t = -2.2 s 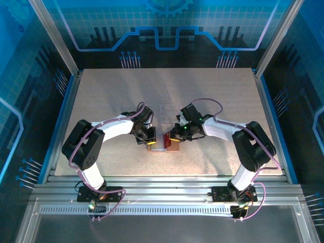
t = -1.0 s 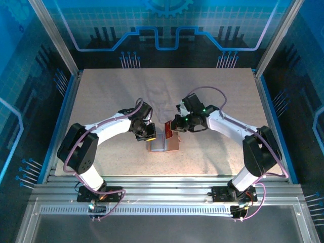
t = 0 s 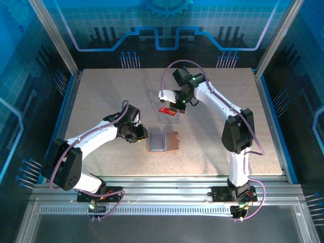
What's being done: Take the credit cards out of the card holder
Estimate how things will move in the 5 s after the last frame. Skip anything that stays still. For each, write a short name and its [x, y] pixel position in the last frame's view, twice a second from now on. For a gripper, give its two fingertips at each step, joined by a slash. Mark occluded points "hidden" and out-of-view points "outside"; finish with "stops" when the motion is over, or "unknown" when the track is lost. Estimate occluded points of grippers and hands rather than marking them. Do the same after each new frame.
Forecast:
red credit card: [168, 111] [170, 112] [172, 117] [171, 119] [171, 119] [171, 118] [172, 117] hidden hidden hidden [172, 117]
robot's left gripper: [144, 138]/[147, 137] [143, 138]/[146, 136] [142, 138]/[145, 137] [142, 138]/[145, 137] [143, 138]/[146, 137] [143, 138]/[146, 137] [143, 138]/[146, 137] [147, 137]/[150, 136] [151, 138]/[153, 137] [148, 143]/[149, 142] [149, 140]/[151, 139]
robot's right gripper: [171, 110]/[171, 110] [173, 110]/[173, 110] [173, 115]/[173, 115] [173, 118]/[173, 117] [172, 108]/[173, 105] [172, 116]/[173, 113] [171, 113]/[172, 110] [167, 116]/[170, 114] [162, 133]/[164, 133] [157, 135]/[160, 136] [156, 144]/[159, 145]

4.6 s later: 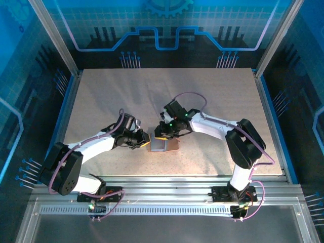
robot's left gripper: [148, 142]/[150, 141] [150, 138]/[152, 137] [150, 137]/[152, 136] [150, 138]/[152, 137] [152, 141]/[154, 140] [155, 142]/[156, 141] [155, 142]/[157, 141] [156, 141]/[159, 138] [158, 139]/[162, 136] stops
robot's right gripper: [156, 137]/[159, 138] [155, 144]/[158, 145] [154, 143]/[158, 144] [155, 144]/[158, 144] [160, 144]/[163, 144] [161, 143]/[164, 145] [163, 143]/[166, 145] stops

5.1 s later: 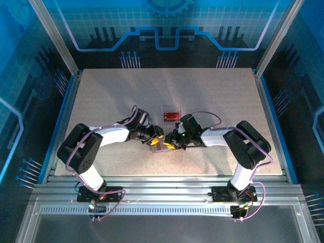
robot's left gripper: [159, 140]/[164, 136] [159, 140]/[164, 136] [161, 138]/[166, 133] [171, 135]/[176, 131] [177, 139]/[183, 135] [175, 141]/[182, 137] [171, 144]/[178, 140] [166, 147]/[175, 143] [163, 145]/[171, 142] [159, 144]/[161, 142] [158, 143]/[159, 142]
robot's right gripper: [164, 143]/[167, 145] [164, 143]/[167, 145] [166, 135]/[170, 138] [178, 132]/[182, 134] [183, 132]/[188, 135] [182, 132]/[187, 135] [182, 133]/[186, 135] [181, 134]/[186, 136] [174, 132]/[178, 134] [165, 132]/[168, 133] [163, 137]/[165, 138]

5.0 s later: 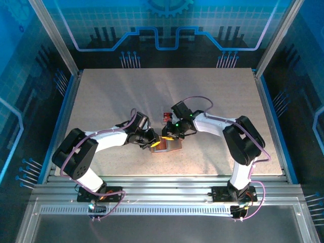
robot's right gripper: [163, 137]/[165, 138] [161, 139]/[164, 140] [162, 140]/[165, 141] [163, 141]/[166, 141] [164, 141]/[168, 142] [164, 138]/[168, 139] [166, 140]/[169, 141] [167, 141]/[170, 142] [166, 142]/[169, 143] [166, 142]/[167, 143] [169, 140]/[170, 141]

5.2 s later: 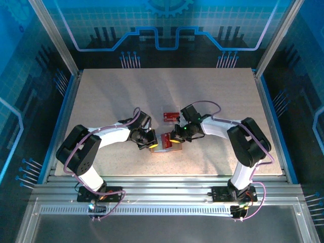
red credit card: [167, 141] [169, 141] [171, 141] [171, 140] [171, 134] [172, 127] [174, 122] [172, 116] [171, 114] [171, 115] [171, 116]
robot's left gripper: [156, 145]/[156, 145] [155, 145]/[155, 145] [155, 144]/[155, 144] [155, 142]/[156, 142] [153, 137]/[153, 136] [151, 135]/[152, 135] [149, 135]/[150, 135] stops
robot's right gripper: [171, 140]/[172, 140] [175, 139]/[175, 139] [172, 140]/[174, 140] [172, 140]/[173, 140] [173, 133]/[174, 133] [176, 128]/[176, 127] [179, 123]/[179, 123] [175, 114]/[175, 114] [173, 111]/[173, 111] [174, 112]/[174, 112] [174, 114]/[174, 114]

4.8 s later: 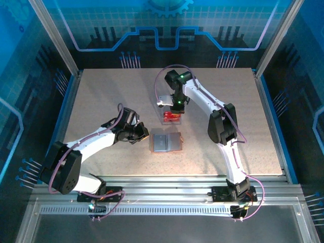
robot's left gripper: [148, 135]/[148, 135] [148, 135]/[148, 135] [148, 135]/[148, 135] [148, 135]/[148, 135] [149, 137]/[149, 137] [150, 137]/[150, 137] [152, 139]/[152, 139] [154, 143]/[155, 143] stops
robot's right gripper: [174, 113]/[174, 113] [174, 117]/[175, 115] [175, 116]/[175, 113] [177, 111]/[178, 107] [171, 127]/[174, 123] [166, 135]/[168, 135] [161, 142]/[164, 142] [160, 144]/[164, 144] [159, 144]/[163, 144] [160, 144]/[165, 144] [161, 143]/[166, 143]

